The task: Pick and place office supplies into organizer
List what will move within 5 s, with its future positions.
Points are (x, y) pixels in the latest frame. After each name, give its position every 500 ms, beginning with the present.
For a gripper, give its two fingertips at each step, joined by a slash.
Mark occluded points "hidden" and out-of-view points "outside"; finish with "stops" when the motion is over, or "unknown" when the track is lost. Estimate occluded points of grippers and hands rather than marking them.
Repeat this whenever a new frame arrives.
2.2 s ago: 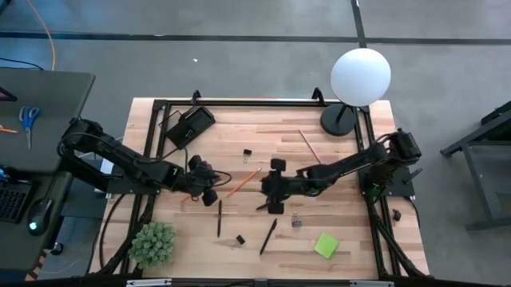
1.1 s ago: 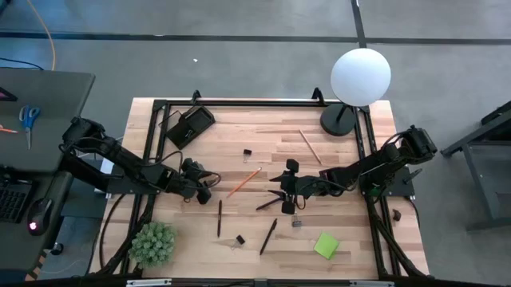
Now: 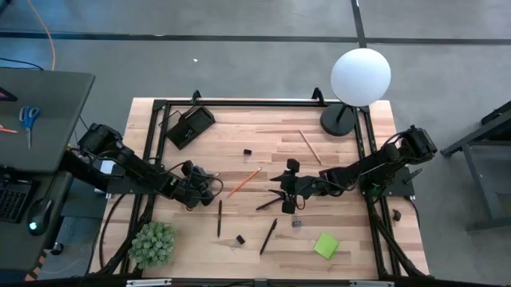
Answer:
orange pencil: (202, 187) (202, 187) (206, 184) (211, 178) (209, 173) (209, 173) (209, 173) (209, 173) (209, 172) (209, 170) (207, 166)
robot's left gripper: (212, 177)/(212, 178) (214, 178)/(215, 178) (219, 177)/(219, 177) (223, 169)/(223, 170) (218, 161)/(218, 161) (219, 162)/(219, 163) (219, 162)/(219, 163) (219, 162)/(219, 163) (219, 162)/(219, 163) (219, 162)/(219, 163) (214, 152)/(217, 164)
robot's right gripper: (269, 190)/(270, 181) (265, 184)/(267, 175) (262, 181)/(263, 173) (251, 172)/(251, 163) (227, 177)/(226, 169) (214, 178)/(213, 169) (214, 174)/(213, 165) (213, 170)/(212, 161) (213, 166)/(213, 162) (213, 164)/(213, 164) (213, 159)/(213, 159)

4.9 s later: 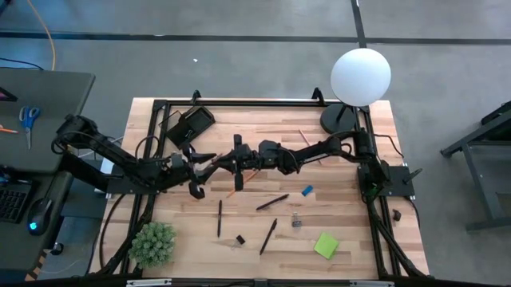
orange pencil: (209, 169) (199, 155) (189, 139) (182, 130) (184, 132) (187, 137) (188, 144) (184, 141) (169, 133) (168, 129) (178, 127)
robot's left gripper: (217, 155)/(219, 165) (214, 149)/(217, 161) (194, 135)/(196, 140) (180, 133)/(180, 134) (181, 135)/(182, 137) (186, 143)/(187, 146) (190, 139)/(196, 150) (191, 140)/(191, 141) (173, 124)/(173, 125) (163, 114)/(163, 114) (175, 121)/(175, 121)
robot's right gripper: (213, 161)/(213, 161) (204, 148)/(204, 147) (200, 121)/(200, 121) (184, 116)/(184, 116) (185, 126)/(185, 126) (192, 139)/(192, 138) (189, 149)/(189, 149) (197, 147)/(197, 145) (213, 145)/(213, 141) (246, 158)/(246, 156) (267, 164)/(267, 162)

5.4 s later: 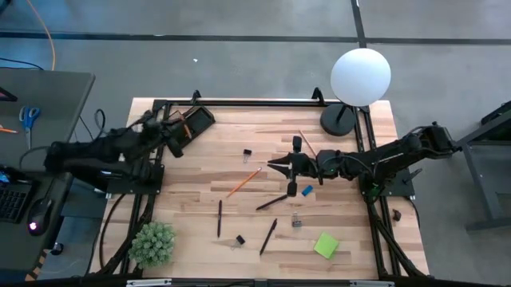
orange pencil: (185, 125) (179, 116) (172, 107) (171, 107) (173, 115) (176, 119) (181, 118) stops
robot's left gripper: (189, 119)/(189, 119) (182, 101)/(182, 101) (180, 100)/(180, 100) (172, 101)/(173, 102) (172, 105)/(175, 106) (181, 106)/(183, 107) (203, 131)/(204, 133) (219, 146)/(219, 148) (231, 169)/(232, 172) (242, 181)/(243, 183) (244, 182)/(245, 184)
robot's right gripper: (267, 165)/(267, 163) (268, 174)/(269, 172) (268, 175)/(269, 174) (269, 176)/(269, 175) (269, 177)/(269, 176) (270, 178)/(270, 177) (277, 174)/(279, 168) (278, 174)/(280, 168) stops

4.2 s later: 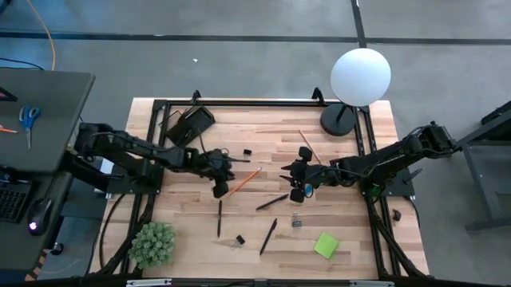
orange pencil: (244, 183) (245, 185) (247, 186) (248, 185) (250, 184) (251, 183) (250, 183) (242, 183) (237, 180) (235, 169) (236, 168)
robot's left gripper: (235, 176)/(235, 178) (242, 181)/(242, 184) (245, 182)/(245, 184) (249, 189)/(250, 192) (249, 187)/(250, 189) (248, 187)/(248, 188) (248, 188)/(248, 188) (244, 192)/(244, 192) (240, 184)/(240, 186) (239, 177)/(240, 186) (236, 170)/(237, 175)

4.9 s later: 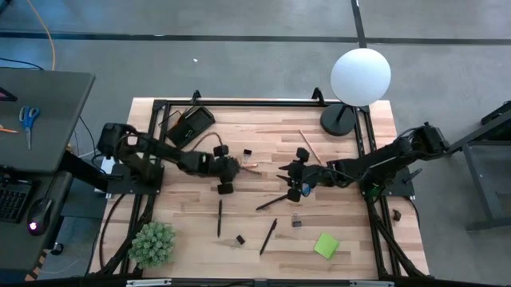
robot's right gripper: (276, 176)/(278, 170) (268, 178)/(269, 172) (266, 177)/(267, 171) (268, 176)/(269, 171) (270, 172)/(272, 166) (268, 167)/(269, 162) (243, 170)/(243, 164) (242, 168)/(242, 167) (237, 167)/(237, 166) (233, 169)/(233, 168) (232, 170)/(232, 169)

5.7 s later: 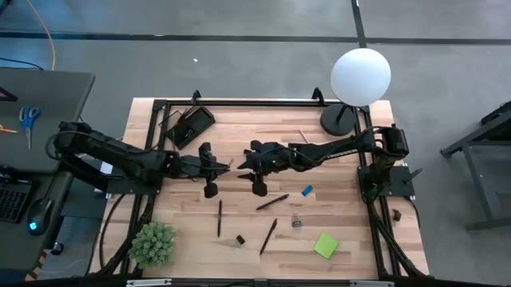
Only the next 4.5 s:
orange pencil: (224, 172) (188, 142) (172, 128) (189, 125) (178, 109) (170, 102) (171, 105) (173, 108) (175, 112) (177, 116)
robot's left gripper: (230, 169)/(230, 169) (194, 139)/(194, 139) (179, 122)/(179, 122) (194, 122)/(194, 122) (182, 107)/(182, 107) (172, 99)/(173, 99) (172, 108)/(172, 108) (173, 109)/(177, 111) (177, 107)/(182, 110) (186, 117)/(188, 119)
robot's right gripper: (238, 176)/(238, 169) (240, 178)/(240, 171) (240, 178)/(240, 170) (240, 178)/(240, 171) (243, 179)/(243, 172) (245, 180)/(245, 173) (245, 180)/(245, 173) (245, 180)/(245, 173) (245, 180)/(245, 173) (250, 173)/(251, 166)

